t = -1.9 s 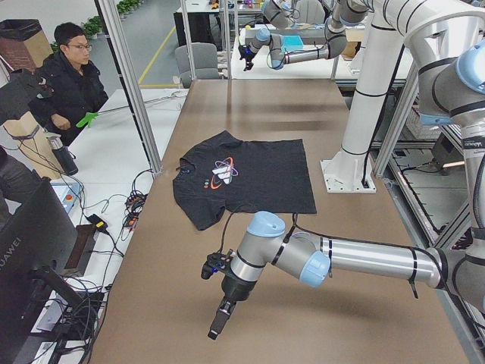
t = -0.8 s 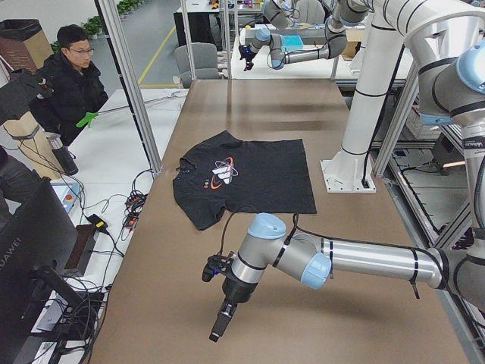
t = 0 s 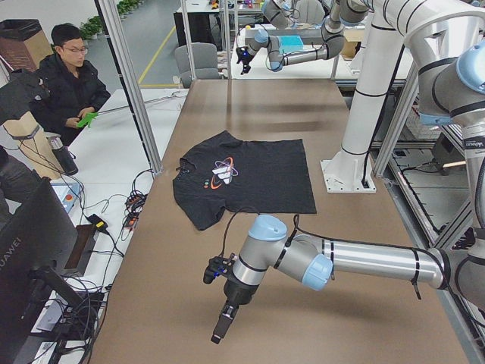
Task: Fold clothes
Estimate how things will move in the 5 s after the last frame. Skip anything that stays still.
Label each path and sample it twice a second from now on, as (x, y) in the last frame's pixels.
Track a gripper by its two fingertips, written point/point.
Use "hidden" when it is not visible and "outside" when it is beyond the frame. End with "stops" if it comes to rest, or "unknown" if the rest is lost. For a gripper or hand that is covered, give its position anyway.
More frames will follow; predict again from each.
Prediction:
left gripper: (214, 344)/(216, 339) (216, 345)/(217, 340) (216, 345)/(218, 341) (214, 342)/(216, 337) (212, 339)/(213, 334) (211, 337)/(212, 332) (213, 339)/(215, 335) (214, 340)/(215, 335) (214, 340)/(216, 336) (211, 325)/(212, 320) (203, 292)/(204, 287)
right gripper: (242, 74)/(246, 73) (233, 97)/(235, 95) (225, 118)/(226, 116) (225, 123)/(226, 121) (226, 128)/(226, 126) (225, 132)/(226, 131) (222, 133)/(223, 132) (222, 139)/(222, 137) (222, 145)/(223, 143) stops

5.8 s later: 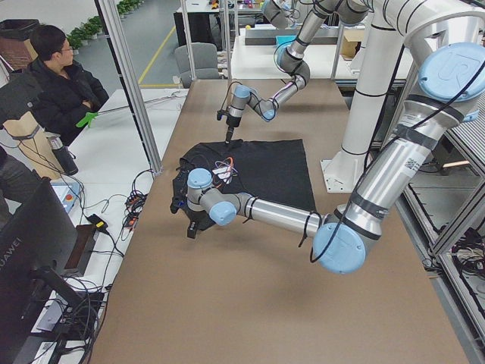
left gripper: (190, 238)/(192, 232) (191, 237)/(193, 231) (192, 236)/(194, 230) (194, 234)/(196, 229) (197, 231)/(198, 228) (197, 221)/(199, 218) (198, 210)/(199, 207) (207, 196)/(208, 193) (216, 182)/(217, 179) (218, 179)/(219, 175) (223, 181)/(224, 176)
right gripper: (227, 145)/(227, 141) (228, 145)/(228, 141) (229, 144)/(229, 140) (229, 144)/(230, 141) (229, 145)/(230, 141) (231, 146)/(232, 142) (233, 147)/(234, 143) (234, 148)/(235, 144) (236, 149)/(237, 145) (238, 148)/(238, 144) (245, 146)/(246, 142)

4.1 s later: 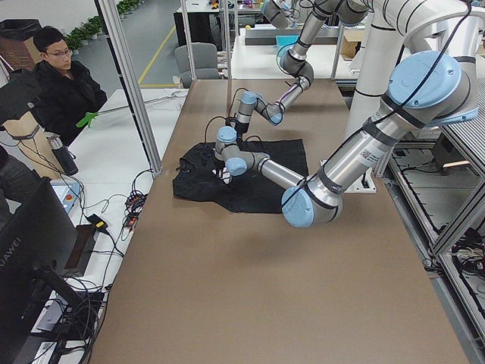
left gripper: (218, 177)/(220, 175) (217, 179)/(219, 175) (229, 183)/(230, 177) (249, 187)/(251, 181) (260, 190)/(261, 184) (264, 191)/(265, 185) (265, 191)/(266, 185) (268, 193)/(270, 187) (283, 201)/(284, 195) (307, 212)/(306, 206) (318, 216)/(317, 211)
right gripper: (236, 149)/(237, 146) (238, 148)/(239, 144) (251, 145)/(252, 141) (272, 141)/(273, 138) (289, 139)/(290, 136) (300, 139)/(301, 136) (301, 138)/(302, 135) stops

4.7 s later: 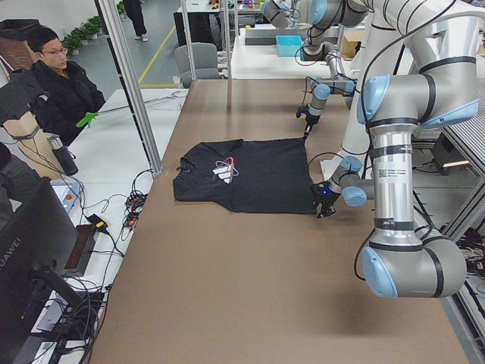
black printed T-shirt: (247, 175) (247, 175) (247, 175) (247, 175) (247, 175) (247, 175) (247, 174) (246, 174) (243, 174) (232, 174) (225, 173)
left gripper: (318, 218)/(317, 211) (318, 215)/(317, 211) (317, 213)/(317, 210) (317, 212)/(317, 210) (317, 212)/(317, 210) (317, 211)/(317, 209) (316, 209)/(316, 207) (312, 200)/(312, 197) (302, 190)/(302, 188) (262, 182)/(263, 180) (235, 183)/(236, 181)
right gripper: (304, 139)/(305, 137) (304, 139)/(305, 137) (304, 139)/(305, 137) (304, 138)/(305, 137) (304, 138)/(305, 136) (304, 138)/(305, 136) (304, 137)/(304, 136) (301, 135)/(302, 133) (293, 132)/(294, 130) (261, 127)/(262, 126) (242, 123)/(242, 122)

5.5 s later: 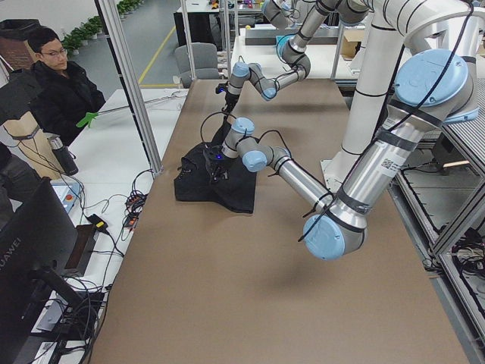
left gripper: (211, 184)/(212, 181) (205, 187)/(205, 185) (198, 191)/(198, 189) (191, 195)/(192, 192) (190, 197)/(191, 193) (189, 199)/(191, 194) (189, 202)/(192, 195) (190, 199)/(193, 192) (191, 196)/(195, 190) (192, 194)/(197, 189) (192, 193)/(199, 187)
right gripper: (224, 120)/(225, 118) (217, 123)/(218, 121) (211, 125)/(211, 124) (204, 128)/(204, 126) (208, 130)/(210, 127) (214, 131)/(216, 128) (221, 133)/(223, 129) (237, 137)/(239, 133) (247, 139)/(248, 136) stops

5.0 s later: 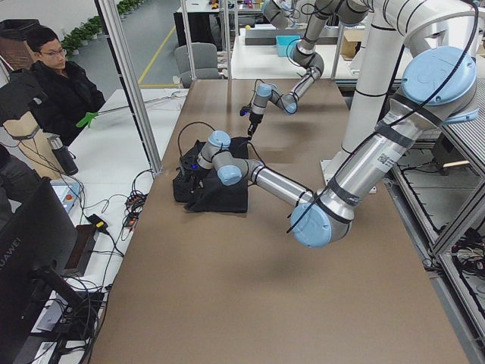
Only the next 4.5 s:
black printed T-shirt: (214, 176) (231, 173) (248, 170) (265, 168) (271, 167) (271, 167) (271, 167) (271, 167) (271, 167) (262, 167)
left gripper: (192, 193)/(199, 187) (192, 193)/(202, 187) (194, 192)/(205, 186) (199, 188)/(210, 184) (215, 193)/(225, 188) (238, 201)/(245, 196) (261, 209)/(264, 204) (266, 209)/(268, 206) (267, 208)/(269, 206) (234, 197)/(235, 195)
right gripper: (249, 139)/(250, 137) (277, 138)/(278, 137) (300, 137)/(302, 136) (314, 135)/(320, 134) (311, 136)/(318, 135) (300, 138)/(307, 139) (288, 140)/(295, 142) stops

